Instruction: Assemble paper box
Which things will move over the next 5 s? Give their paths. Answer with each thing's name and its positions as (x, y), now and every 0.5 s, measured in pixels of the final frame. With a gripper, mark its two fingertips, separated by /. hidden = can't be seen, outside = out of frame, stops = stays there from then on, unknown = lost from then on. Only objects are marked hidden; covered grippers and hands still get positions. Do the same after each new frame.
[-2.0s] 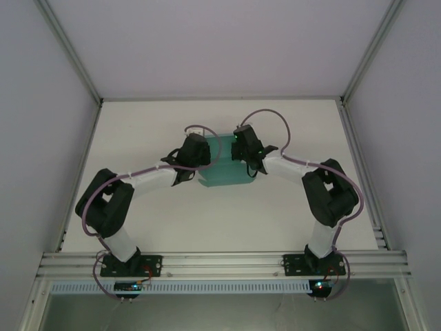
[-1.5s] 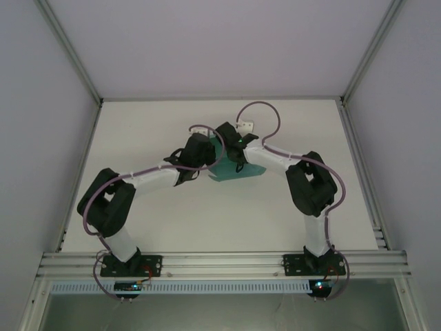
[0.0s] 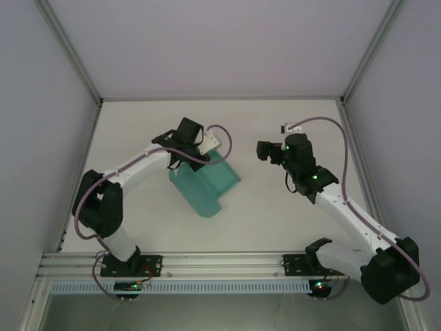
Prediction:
teal paper box: (205, 182) (214, 191) (221, 185) (220, 188) (220, 187) (219, 186) (220, 180) (220, 170) stops
robot's left gripper: (206, 155)/(207, 156) (219, 171)/(219, 172) (220, 164)/(221, 170) (219, 155)/(222, 178) (191, 113)/(212, 130) (134, 162)/(159, 159) (134, 159)/(159, 154) (139, 154)/(164, 149) (147, 147)/(171, 144) (178, 136)/(199, 148) (195, 156)/(200, 160)
robot's right gripper: (261, 141)/(287, 141) (276, 157)/(301, 160) (281, 159)/(305, 164) (277, 162)/(301, 164) (244, 166)/(262, 154) (215, 173)/(218, 164) (229, 171)/(231, 168) (239, 184)/(244, 184) (233, 180)/(243, 179) (227, 156)/(243, 139) (232, 153)/(236, 147)

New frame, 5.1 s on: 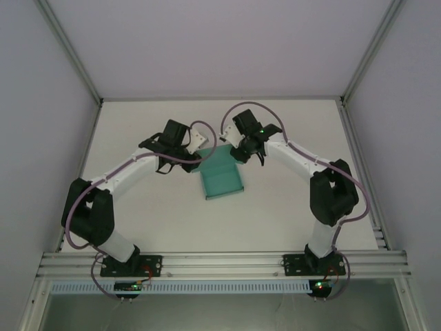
teal paper box: (220, 171) (222, 163) (225, 155) (226, 151) (223, 159) (220, 164) (218, 165) (216, 164) (214, 163) stops
robot's left gripper: (197, 156)/(200, 158) (201, 142)/(201, 142) (210, 131)/(210, 131) (210, 137)/(210, 137) (199, 151)/(212, 151) (184, 138)/(206, 134) (197, 162)/(208, 157) (198, 164)/(207, 159) (197, 162)/(201, 158) (195, 162)/(197, 159) (195, 161)/(197, 158)
robot's right gripper: (234, 152)/(236, 148) (240, 146)/(240, 146) (242, 137)/(242, 137) (240, 140)/(241, 140) (240, 150)/(240, 150) (235, 153)/(236, 153) (232, 163)/(236, 162) (232, 174)/(248, 167) (240, 164)/(260, 161) (222, 149)/(236, 154) (214, 149)/(220, 154)

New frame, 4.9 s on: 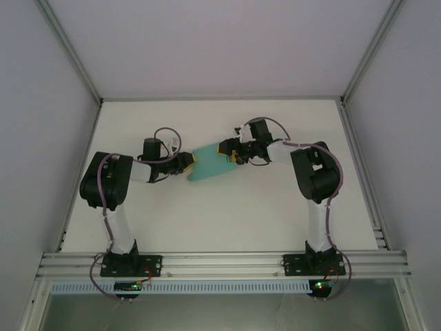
teal paper box: (212, 161) (215, 157) (243, 152) (246, 157) (247, 155) (248, 151) (236, 158) (231, 168) (229, 174) stops
robot's left gripper: (195, 161)/(197, 159) (193, 153)/(205, 148) (223, 147)/(238, 169) (226, 150)/(238, 173) (229, 153)/(236, 166) (230, 154)/(235, 163) (217, 156)/(220, 165) (216, 174)/(218, 182) stops
robot's right gripper: (215, 151)/(222, 156) (218, 147)/(223, 151) (248, 142)/(253, 149) (251, 145)/(256, 154) (250, 145)/(254, 154) (251, 133)/(260, 153) (272, 125)/(293, 127) (248, 153)/(260, 142) (246, 159)/(247, 157) stops

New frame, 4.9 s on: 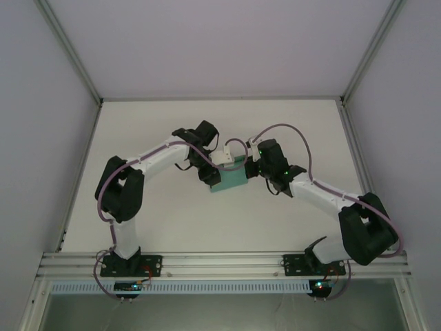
robot's left gripper: (216, 172)/(219, 180) (217, 171)/(220, 180) (216, 166)/(222, 182) (200, 156)/(211, 168) (205, 163)/(207, 165) (205, 162)/(205, 162) (206, 161)/(206, 161) (206, 164)/(206, 164) (209, 169)/(209, 169) (211, 170)/(211, 170) (212, 170)/(213, 170)
robot's right gripper: (244, 159)/(245, 159) (247, 162)/(247, 162) (247, 164)/(247, 164) (245, 164)/(245, 164) (244, 165)/(245, 165) (244, 165)/(244, 165) (243, 166)/(243, 166) (243, 166)/(243, 166) (246, 168)/(246, 168) (236, 172)/(253, 168) (240, 165)/(256, 163)

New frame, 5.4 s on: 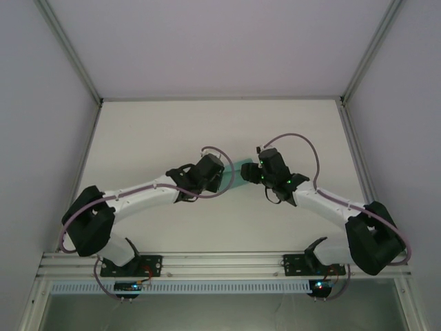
robot's left gripper: (207, 171)/(218, 175) (204, 175)/(225, 187) (206, 178)/(222, 180) (217, 177)/(222, 178) (218, 177)/(222, 177) (220, 176)/(221, 176) (211, 169)/(223, 170) (181, 144)/(203, 145) (172, 161)/(195, 160) (165, 162)/(188, 161) (159, 164)/(182, 162)
robot's right gripper: (242, 167)/(253, 167) (243, 166)/(252, 167) (242, 166)/(251, 167) (248, 163)/(259, 165) (254, 164)/(261, 165) (258, 163)/(258, 163) (261, 159)/(266, 160) (248, 146)/(267, 136) (237, 179)/(238, 154) (239, 171)/(238, 159) (229, 179)/(239, 161)

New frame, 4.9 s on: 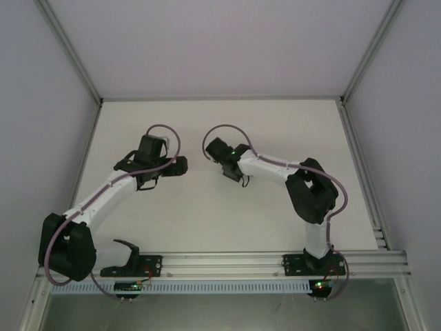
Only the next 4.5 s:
teal paper box: hidden (231, 179) (234, 172) (233, 172) (231, 170) (230, 167) (227, 166) (225, 167) (226, 166) (227, 164)
robot's left gripper: (159, 163)/(182, 162) (160, 170)/(183, 167) (202, 172)/(220, 170) (215, 175)/(231, 172) (213, 171)/(226, 169) (218, 165)/(220, 164) (215, 164)/(221, 161) (213, 179)/(224, 175) (219, 177)/(222, 176) (220, 175)/(222, 174)
robot's right gripper: (235, 170)/(242, 155) (221, 199)/(233, 178) (240, 158)/(254, 152) (238, 164)/(246, 163) (233, 168)/(239, 168) (234, 166)/(239, 166) (234, 165)/(239, 165) (231, 167)/(235, 167) (232, 165)/(237, 166) (233, 164)/(237, 164)

